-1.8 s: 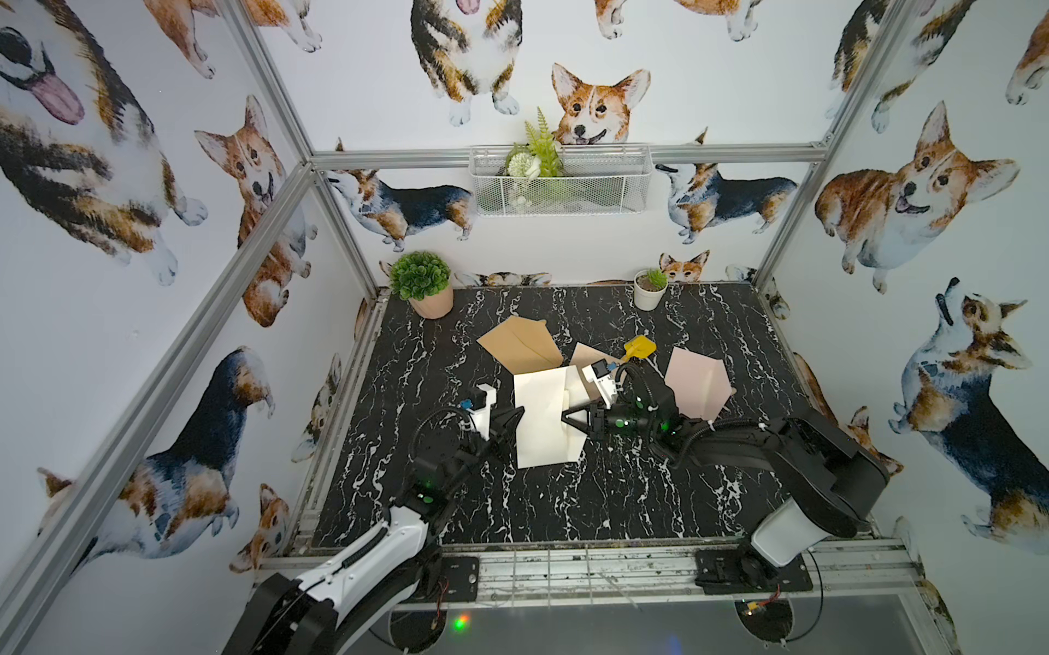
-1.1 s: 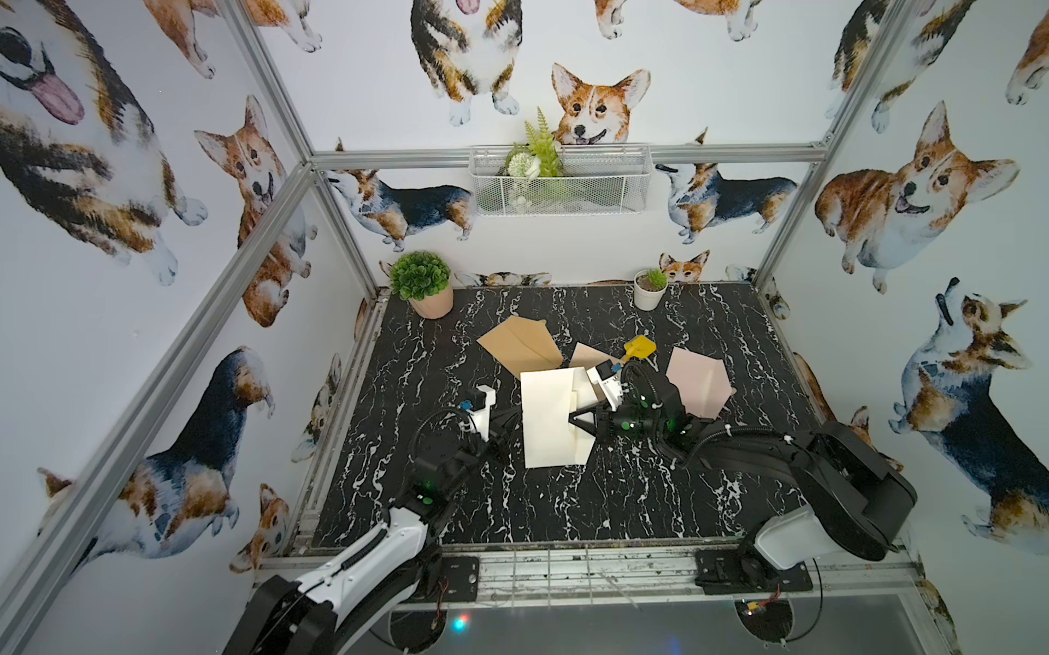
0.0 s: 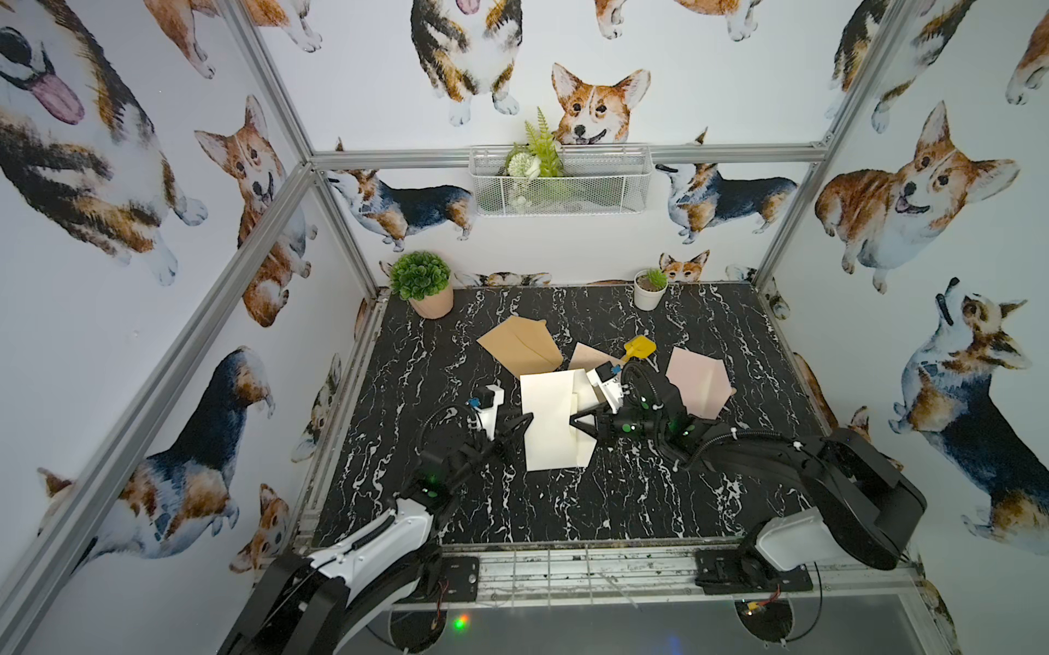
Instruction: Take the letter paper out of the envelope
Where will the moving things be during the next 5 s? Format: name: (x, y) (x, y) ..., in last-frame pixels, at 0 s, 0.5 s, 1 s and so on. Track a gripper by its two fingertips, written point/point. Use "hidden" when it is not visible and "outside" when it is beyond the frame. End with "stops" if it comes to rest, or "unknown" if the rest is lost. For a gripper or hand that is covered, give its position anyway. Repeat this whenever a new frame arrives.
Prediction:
white envelope: (557, 419) (559, 419) (559, 419) (559, 420) (542, 410) (510, 397) (463, 392) (436, 378) (450, 374) stops
cream and peach letter paper: (561, 421) (562, 421) (562, 421) (563, 422) (568, 419) (580, 420) (593, 427) (598, 456) (584, 463) (551, 451) (550, 449)
robot's left gripper: (524, 411)/(532, 415) (529, 412)/(530, 413) (528, 411)/(528, 411) (528, 411)/(528, 411) (517, 410)/(517, 411) (488, 407)/(488, 407) (433, 404)/(433, 404) (414, 384)/(414, 384) (408, 393)/(420, 380) (490, 379)/(506, 375) (507, 396)/(523, 396)
robot's right gripper: (569, 420)/(569, 420) (569, 419)/(569, 419) (571, 419)/(571, 419) (572, 418)/(572, 418) (584, 419)/(584, 419) (599, 417)/(599, 417) (608, 425)/(608, 425) (616, 454)/(616, 454) (604, 458)/(604, 458) (562, 444)/(562, 444) (566, 442)/(577, 438)

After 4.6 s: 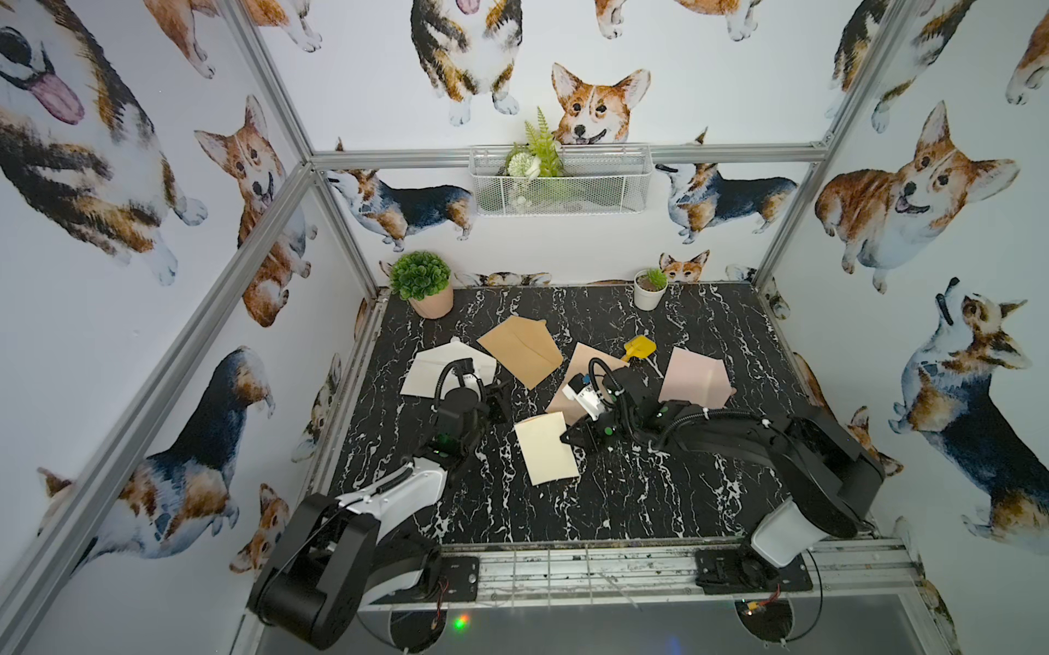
cream and peach letter paper: (546, 449) (551, 449) (554, 449) (549, 450) (545, 452) (541, 450) (542, 439) (538, 429) (530, 446) stops
robot's left gripper: (494, 386)/(511, 383) (510, 397)/(526, 397) (524, 416)/(539, 419) (528, 431)/(529, 431) (533, 433)/(533, 433) (532, 428)/(532, 428) (515, 420)/(515, 420) (498, 414)/(498, 414) stops
robot's right gripper: (562, 439)/(562, 438) (567, 441)/(577, 437) (566, 447)/(577, 444) (559, 446)/(569, 444) (559, 442)/(562, 441) (555, 439)/(556, 439) (551, 424)/(551, 424) (545, 411)/(545, 411) (533, 440)/(533, 439) (552, 446)/(552, 446) (534, 451)/(534, 451)

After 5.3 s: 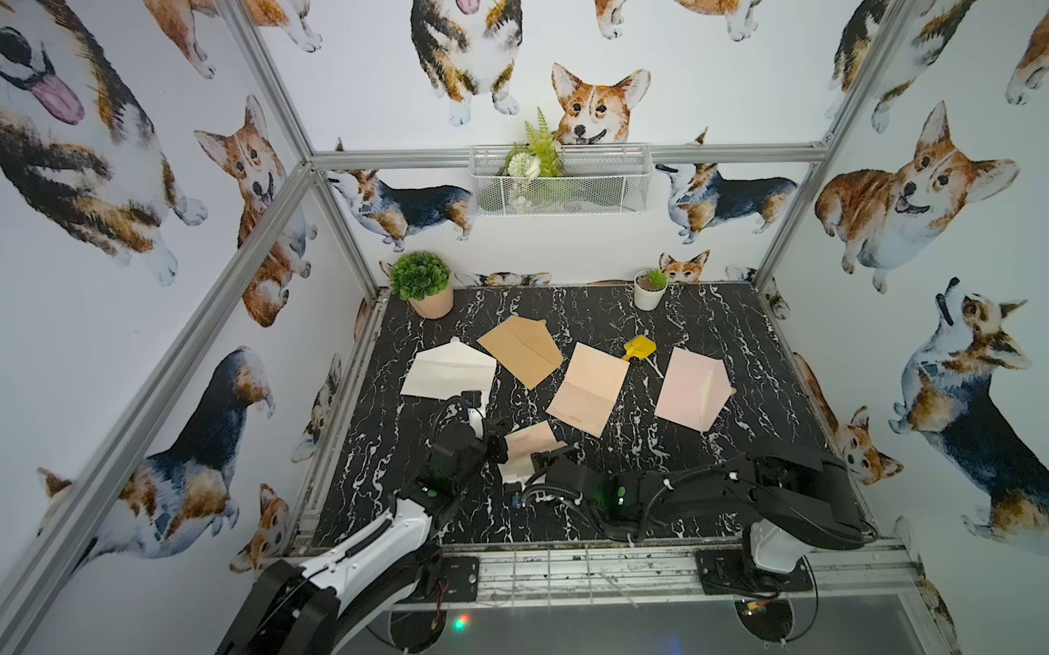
cream and peach letter paper: (529, 452) (521, 447) (530, 447) (539, 447) (547, 449) (553, 451) (554, 454) (554, 454) (547, 452) (531, 446) (523, 441)
robot's left gripper: (506, 418)/(506, 418) (516, 418)/(516, 418) (524, 420)/(524, 420) (530, 422)/(530, 422) (540, 424)/(540, 424) (544, 426)/(544, 426) (546, 425)/(546, 426) (545, 423)/(545, 423) (545, 422)/(545, 422) (536, 420)/(536, 420) (521, 422)/(521, 422)
robot's right gripper: (533, 456)/(533, 455) (518, 445)/(518, 445) (542, 458)/(542, 458) (549, 481)/(549, 481) (552, 497)/(552, 496) (555, 497)/(555, 497) (554, 503)/(557, 484) (551, 472)/(553, 468) (548, 461)/(548, 461) (529, 454)/(529, 454) (520, 447)/(520, 447)

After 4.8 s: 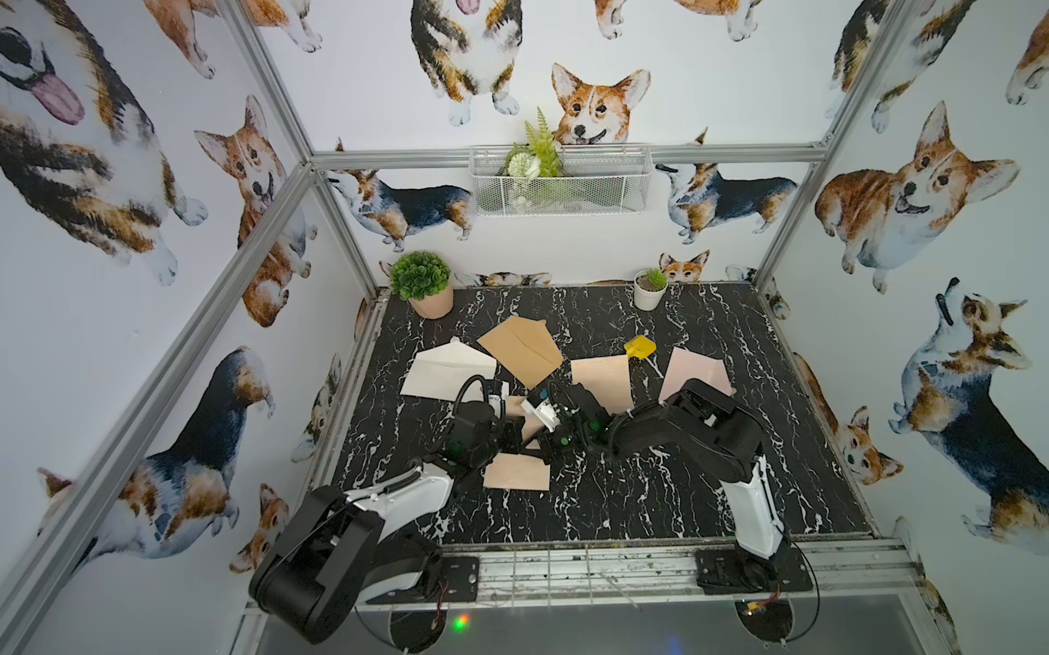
cream and peach letter paper: (523, 442) (523, 440) (523, 438) (523, 437) (523, 434) (523, 434) (523, 438) (521, 442) (512, 446) (500, 449) (500, 451)
robot's left gripper: (524, 419)/(525, 419) (524, 425)/(525, 425) (534, 424)/(534, 424) (537, 428)/(537, 428) (531, 426)/(531, 426) (515, 428)/(515, 428) (511, 446)/(512, 446) (519, 447)/(519, 447) (546, 442)/(546, 442) (520, 451)/(520, 451) (488, 452)/(488, 452)
robot's right gripper: (521, 451)/(521, 451) (520, 444)/(520, 444) (525, 447)/(525, 446) (525, 457)/(525, 457) (550, 444)/(550, 444) (616, 402)/(632, 399) (633, 414)/(652, 414) (628, 424)/(646, 424) (627, 426)/(641, 426) stops

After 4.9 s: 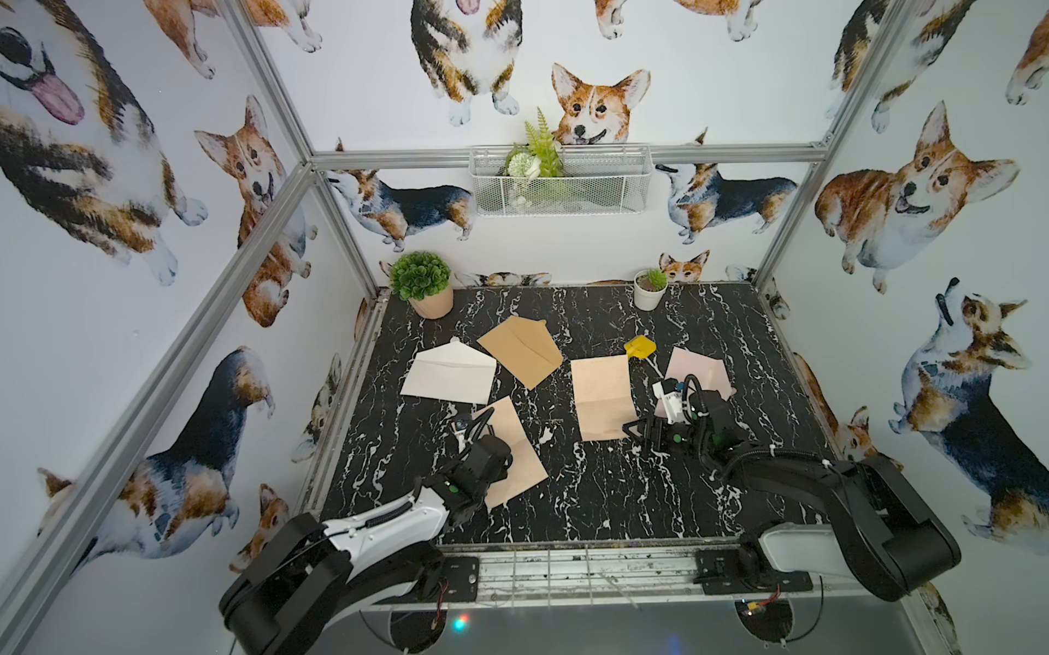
cream and peach letter paper: (500, 452) (502, 447) (520, 442) (511, 444) (476, 450) (460, 448) (444, 446) stops
pink envelope: (693, 388) (693, 388) (693, 388) (693, 388) (693, 388) (693, 388) (693, 388) (693, 388) (692, 388) (663, 374) (668, 357)
robot's left gripper: (488, 451)/(488, 451) (494, 443)/(494, 443) (544, 438)/(544, 438) (522, 438)/(522, 438) (474, 445)/(475, 445) (464, 436)/(464, 435) (489, 422)/(489, 422) (538, 419)/(538, 419) (548, 420)/(548, 420) (550, 419)/(550, 419) (565, 422)/(572, 423)
robot's right gripper: (623, 428)/(636, 428) (625, 425)/(638, 425) (626, 429)/(639, 429) (633, 427)/(647, 426) (632, 431)/(646, 430) (631, 431)/(645, 430) (639, 414)/(663, 414) (694, 413)/(725, 428) (686, 404)/(706, 416) (676, 402)/(676, 402) (677, 394)/(677, 394)

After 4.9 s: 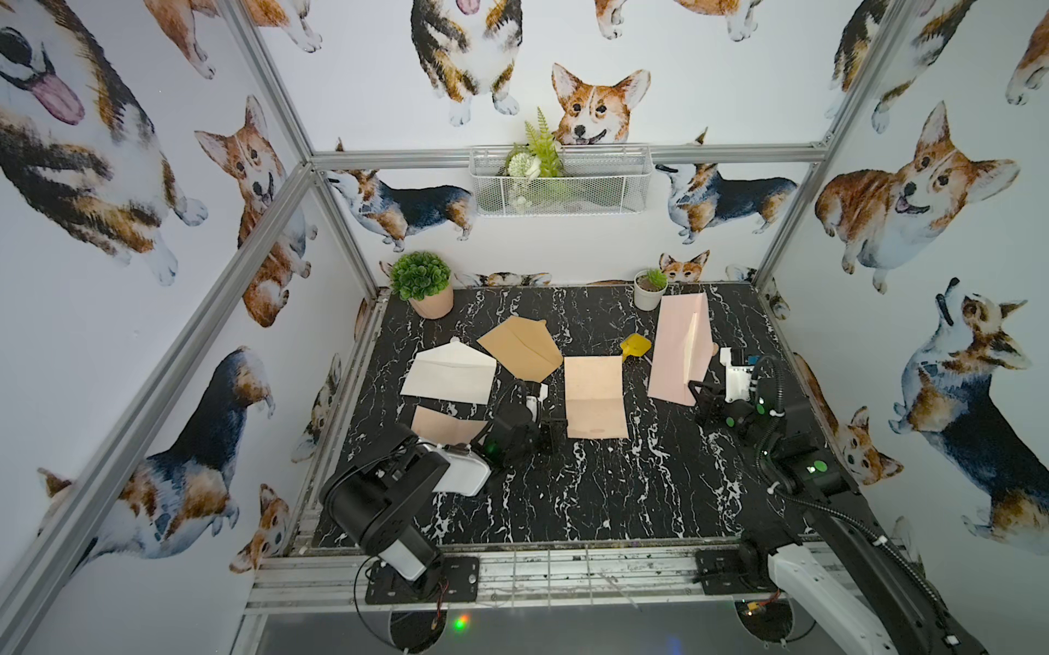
pink envelope: (682, 349) (614, 392) (611, 385) (597, 386) (586, 388) (581, 386) (578, 387) (582, 384) (584, 383) (581, 390) (580, 391)
robot's left gripper: (562, 421)/(567, 422) (576, 413)/(578, 413) (571, 417)/(573, 418) (570, 413)/(576, 415) (569, 412)/(576, 416) (559, 408)/(569, 412) stops
robot's right gripper: (687, 384)/(688, 384) (642, 419)/(642, 419) (634, 414)/(634, 414) (622, 417)/(622, 417) (608, 419)/(608, 418) (606, 417)/(606, 417) (604, 418)/(604, 418) (604, 417)/(604, 416) (613, 412)/(613, 412) (596, 424)/(596, 424) (590, 423)/(590, 423)

